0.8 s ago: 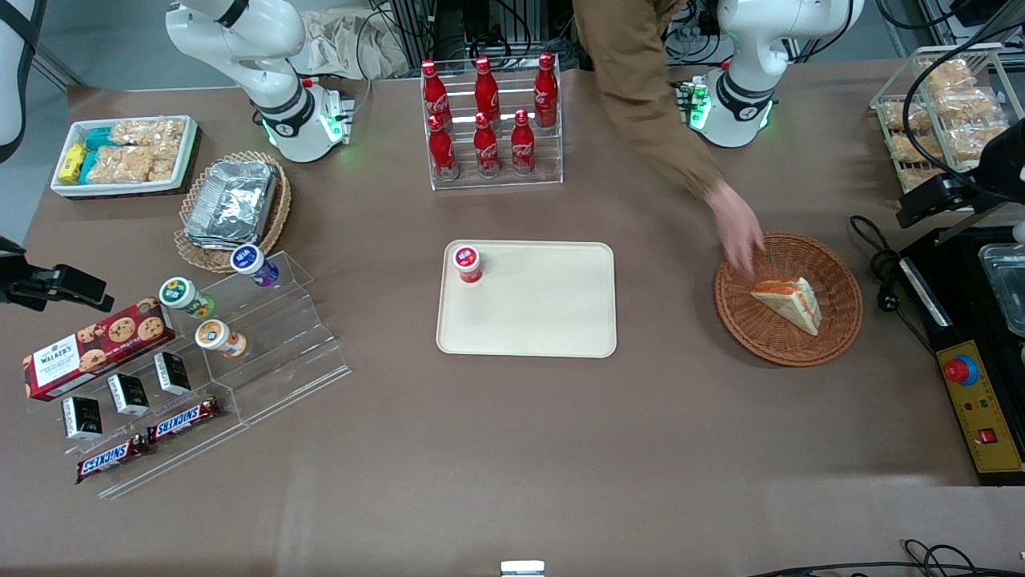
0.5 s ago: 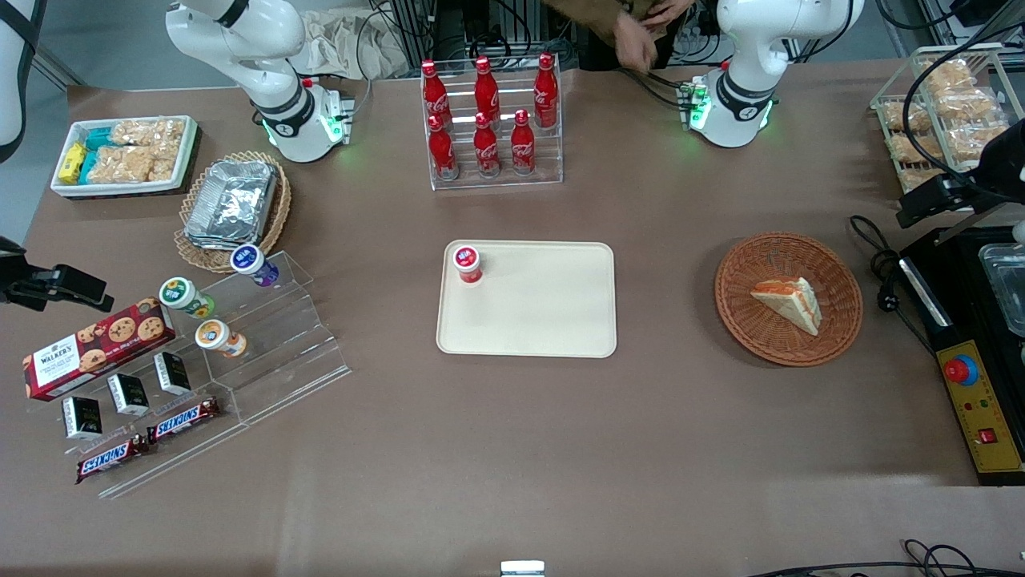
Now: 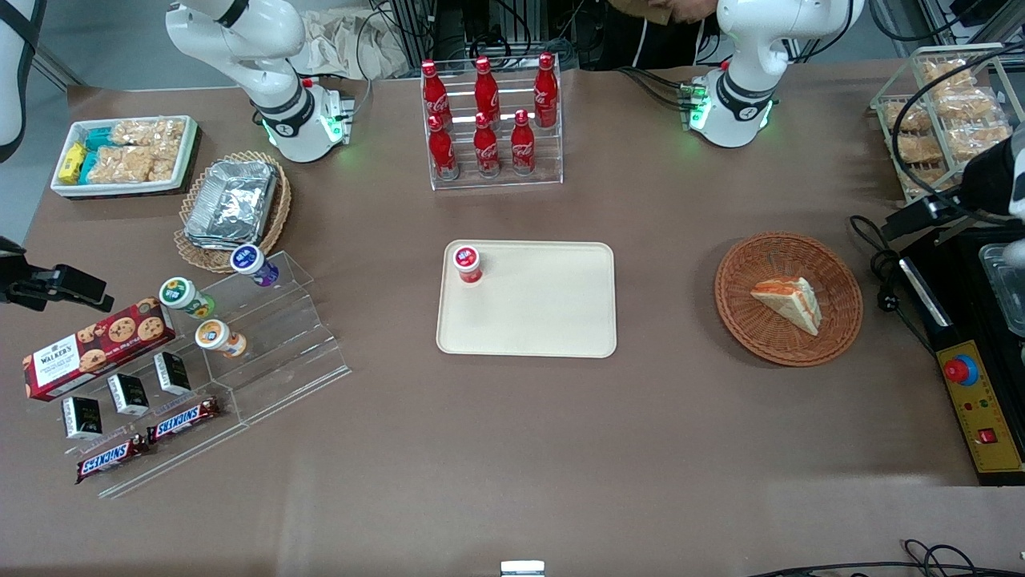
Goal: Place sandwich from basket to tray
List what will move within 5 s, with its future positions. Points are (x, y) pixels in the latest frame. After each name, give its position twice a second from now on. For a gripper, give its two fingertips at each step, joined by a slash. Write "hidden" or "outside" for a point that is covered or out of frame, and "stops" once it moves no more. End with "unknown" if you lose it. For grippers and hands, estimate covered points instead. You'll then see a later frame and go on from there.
triangular wrapped sandwich: (790, 303) (790, 303) (790, 303) (790, 303) (790, 303) (793, 302) (801, 301) (859, 250) (831, 223) (698, 245) (627, 291)
gripper: (886, 235)/(945, 216) (865, 266)/(908, 240) (824, 296)/(852, 266) (796, 310)/(819, 279) (783, 303)/(805, 274) (787, 298)/(796, 285) (799, 294)/(804, 288) (859, 241)/(868, 235) (829, 201)/(842, 199) (692, 217)/(705, 216) (620, 263)/(631, 263)

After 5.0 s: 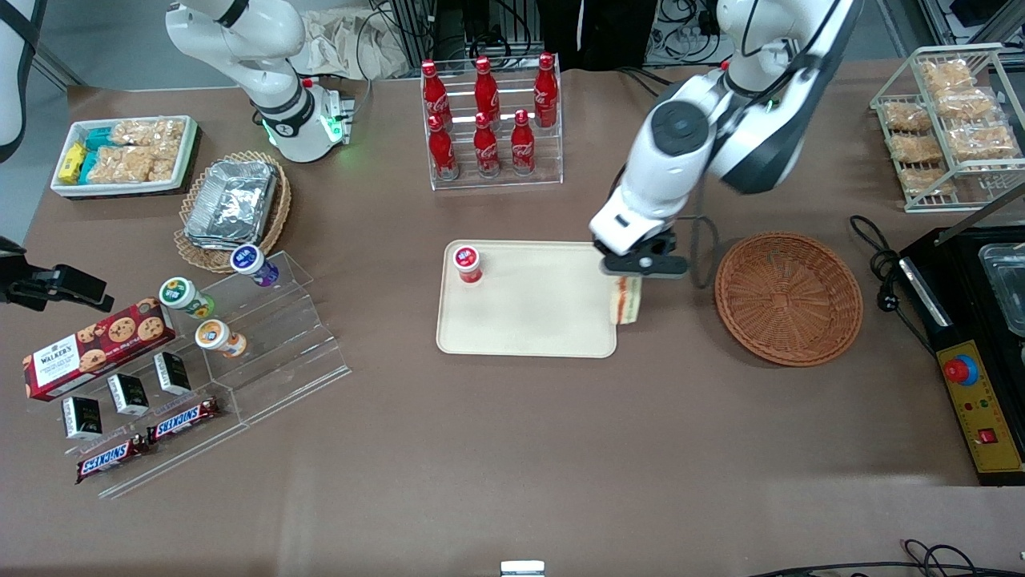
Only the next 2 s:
triangular wrapped sandwich: (625, 293) (603, 305) (590, 312) stops
gripper: (618, 264)/(629, 264) (586, 282)/(596, 282) (579, 288)/(602, 290) (575, 292)/(620, 286) (670, 274)/(721, 250)

